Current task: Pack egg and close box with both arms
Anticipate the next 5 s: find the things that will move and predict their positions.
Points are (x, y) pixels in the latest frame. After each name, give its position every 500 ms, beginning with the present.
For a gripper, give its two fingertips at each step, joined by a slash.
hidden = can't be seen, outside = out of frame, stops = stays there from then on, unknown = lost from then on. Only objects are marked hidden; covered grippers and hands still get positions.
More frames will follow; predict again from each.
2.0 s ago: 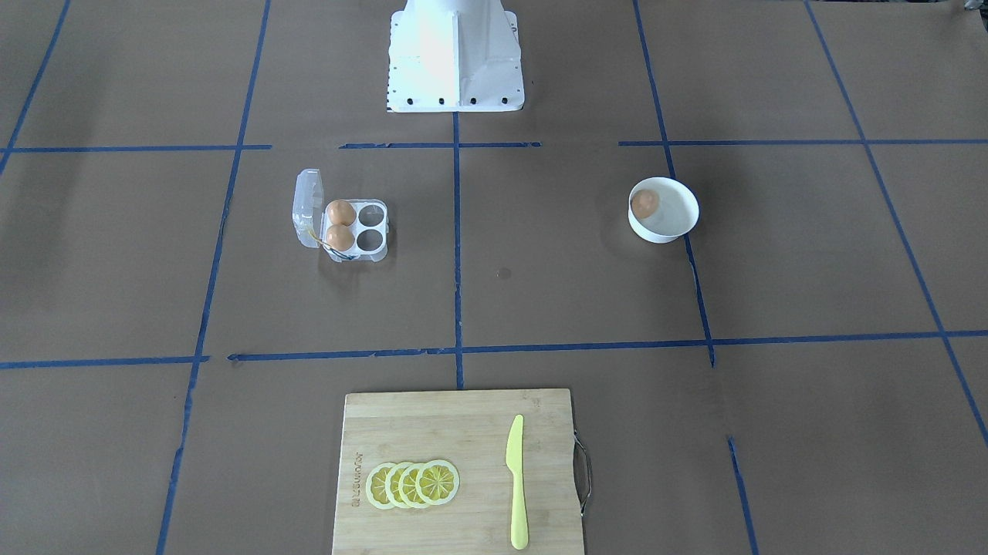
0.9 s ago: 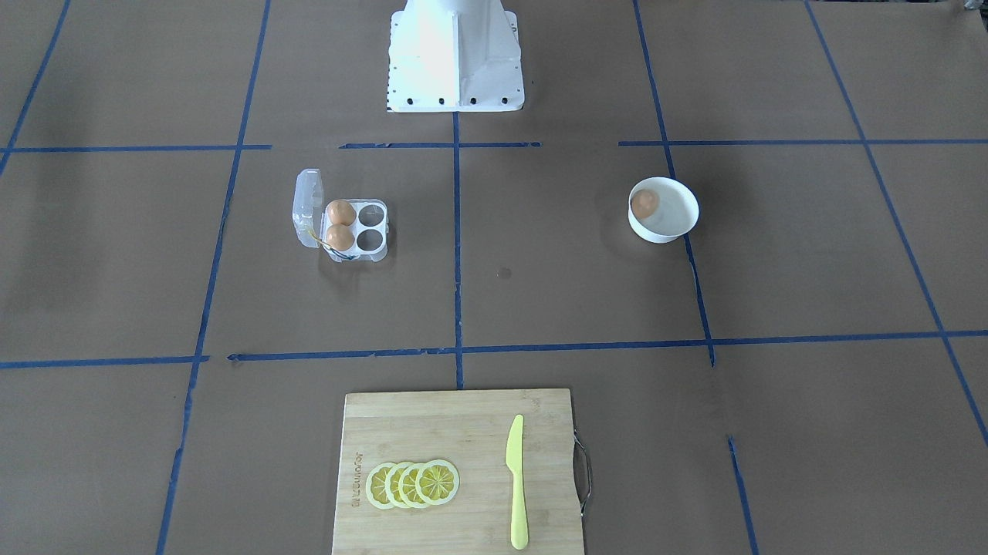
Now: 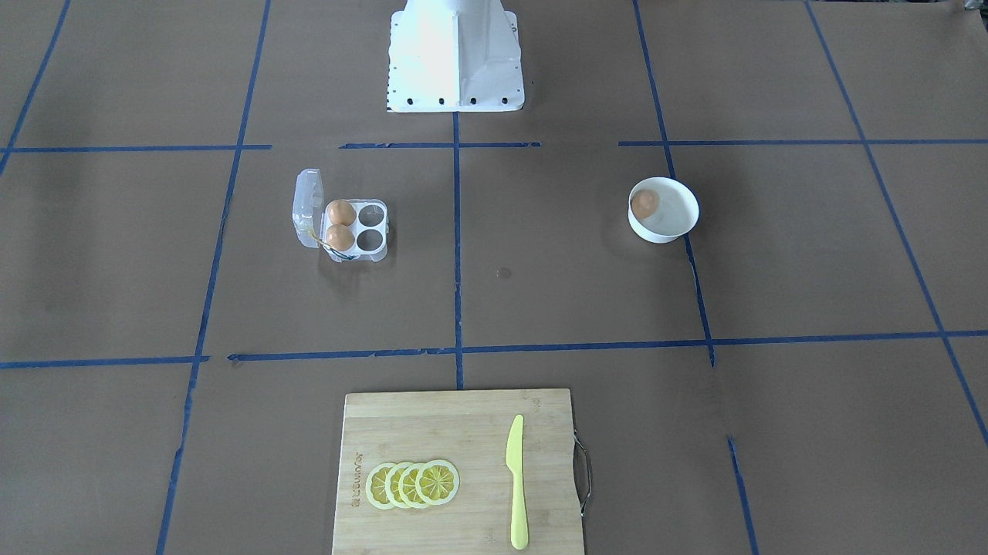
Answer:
brown egg: (645, 202) (645, 202) (645, 202) (644, 202) (643, 202) (642, 202) (641, 204) (617, 203) (559, 204) (501, 206) (429, 203)
robot's left gripper: outside (868, 259)/(809, 224) (703, 220)/(667, 204) (676, 204)/(644, 191) (668, 205)/(641, 195) (655, 210)/(629, 199) (649, 212)/(626, 202) (659, 213)/(637, 202) (630, 223)/(607, 208) (524, 233)/(502, 211) (429, 216)/(415, 193)

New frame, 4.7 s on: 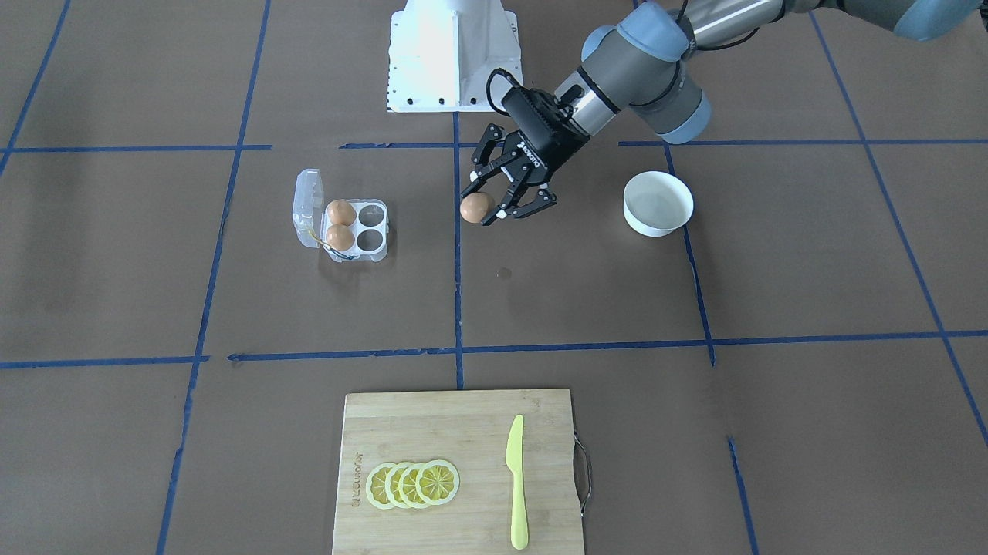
brown egg: (476, 207) (395, 201) (370, 203) (364, 207) stops
robot's left gripper: (483, 223)/(466, 200) (398, 215)/(384, 193) (370, 219)/(356, 199) (370, 218)/(355, 198) (379, 221)/(353, 185) (386, 227)/(355, 187) (466, 257)/(431, 213) (640, 291)/(590, 247) (958, 316)/(875, 280) outside outside

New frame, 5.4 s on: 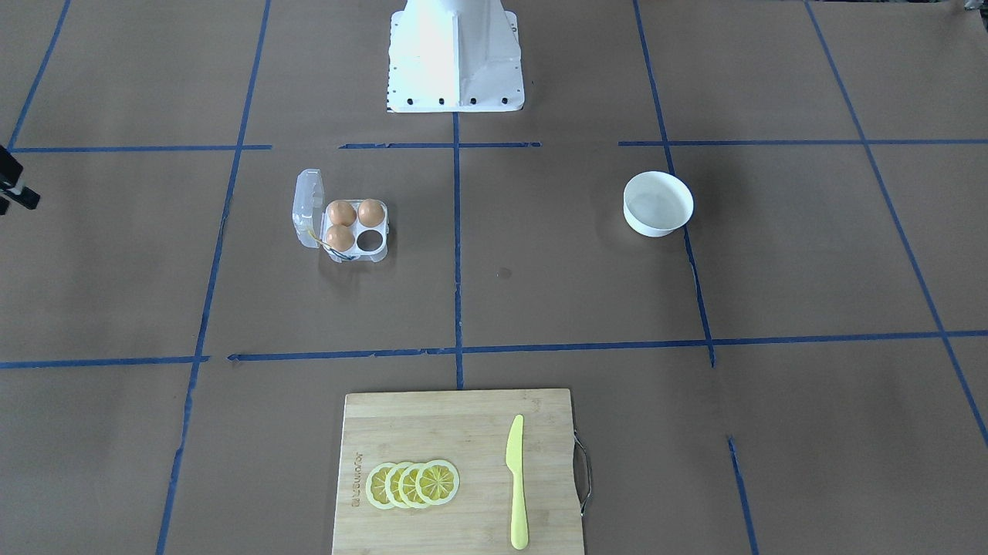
robot's right gripper: (46, 202)/(11, 209) (195, 221)/(188, 222) (333, 224)/(333, 224) (325, 236)/(325, 236) (184, 253)/(184, 253) outside outside outside outside outside outside

